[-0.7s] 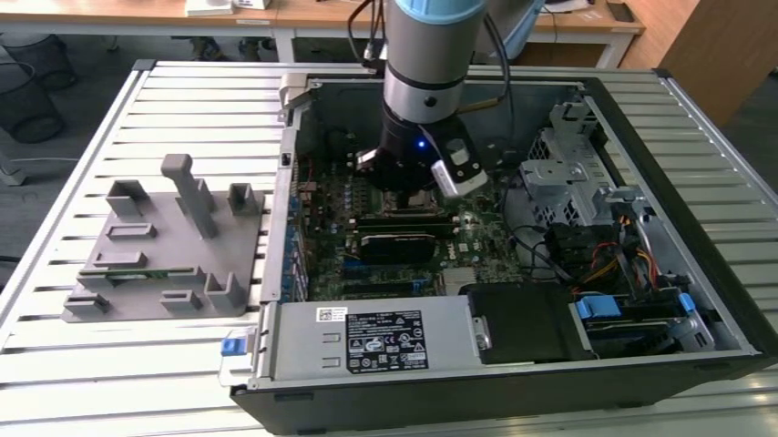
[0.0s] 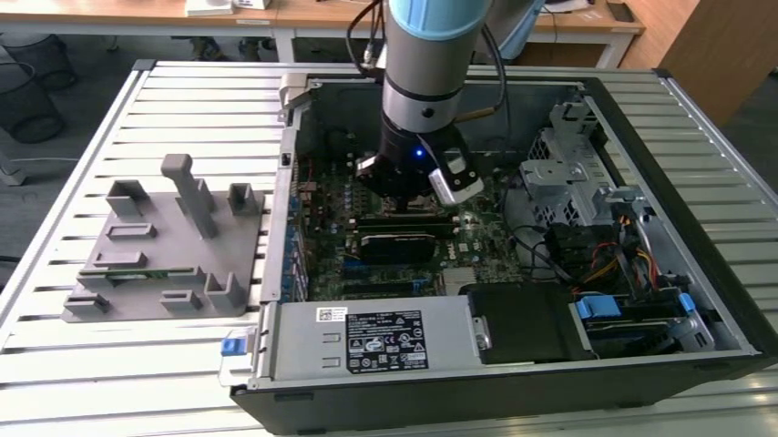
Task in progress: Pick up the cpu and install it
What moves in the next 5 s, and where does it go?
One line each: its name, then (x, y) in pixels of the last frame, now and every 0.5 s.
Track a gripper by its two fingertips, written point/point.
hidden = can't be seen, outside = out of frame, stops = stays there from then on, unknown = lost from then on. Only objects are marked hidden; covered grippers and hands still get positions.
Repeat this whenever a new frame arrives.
gripper: (401, 209)/(400, 209) (400, 211)/(400, 211) (397, 213)/(397, 213) (394, 212)/(393, 212) (391, 214)/(391, 214) (388, 214)/(388, 214) (386, 213)/(386, 214) stops

